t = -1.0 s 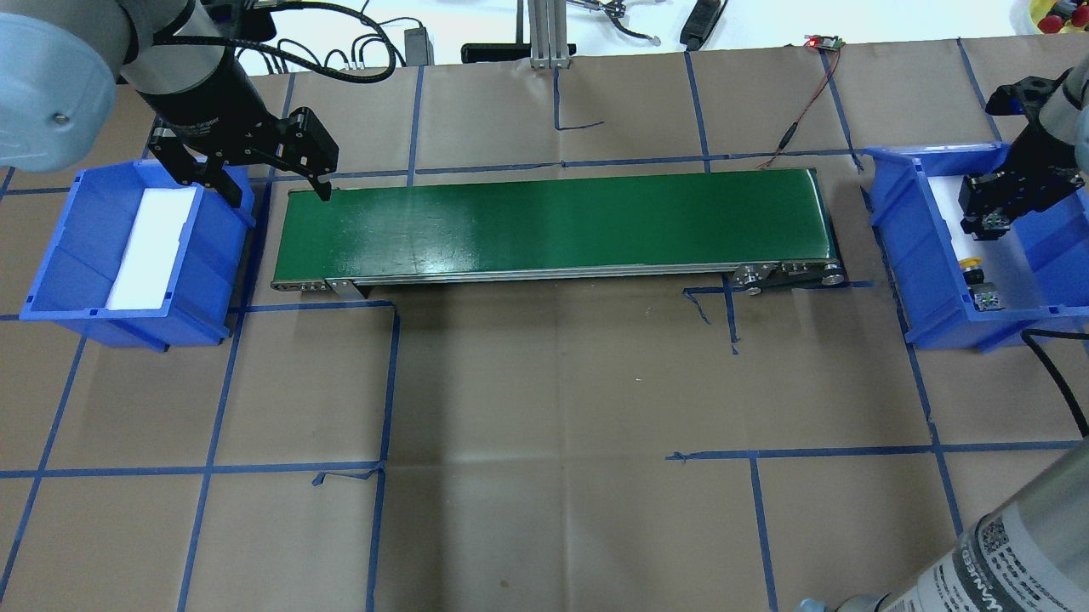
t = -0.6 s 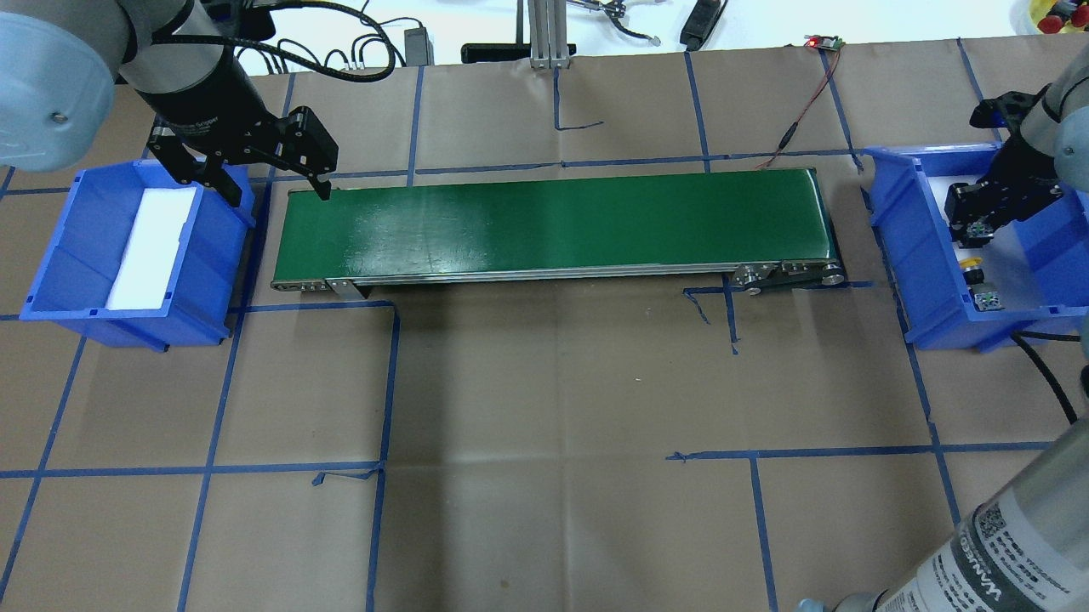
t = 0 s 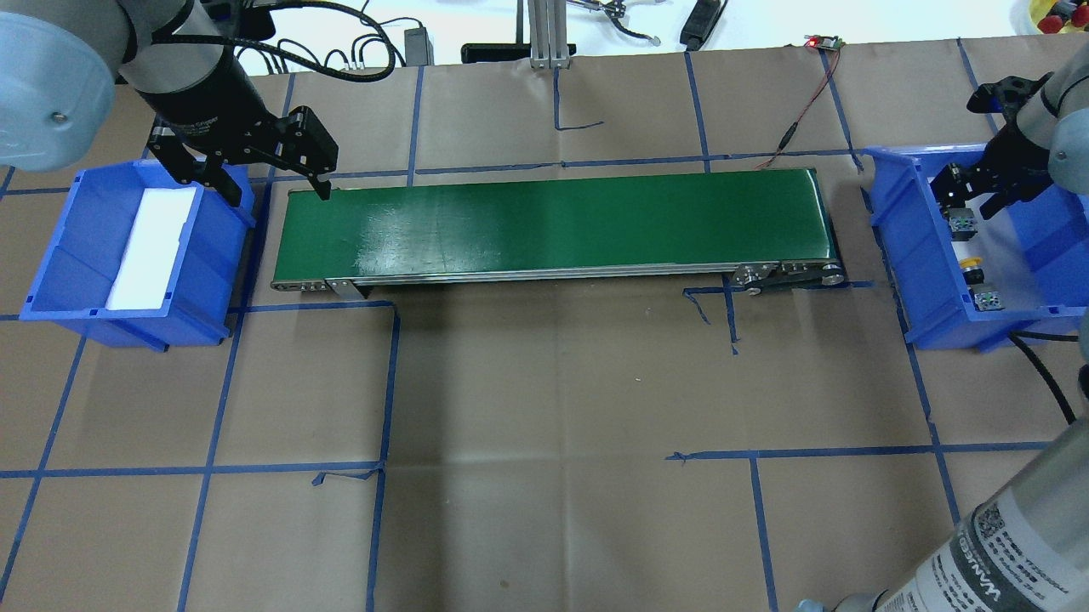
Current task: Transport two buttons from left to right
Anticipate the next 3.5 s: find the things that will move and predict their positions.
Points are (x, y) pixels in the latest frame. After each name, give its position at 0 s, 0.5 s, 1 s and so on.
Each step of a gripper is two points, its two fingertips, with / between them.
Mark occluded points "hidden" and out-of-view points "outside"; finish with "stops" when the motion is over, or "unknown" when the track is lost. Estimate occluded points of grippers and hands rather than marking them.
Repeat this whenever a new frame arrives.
robot's right gripper: (934, 209)/(990, 208) (967, 175)/(1035, 172) (951, 125)/(1030, 123) (797, 118)/(880, 114) (746, 152)/(836, 149) (756, 176)/(851, 172) stops

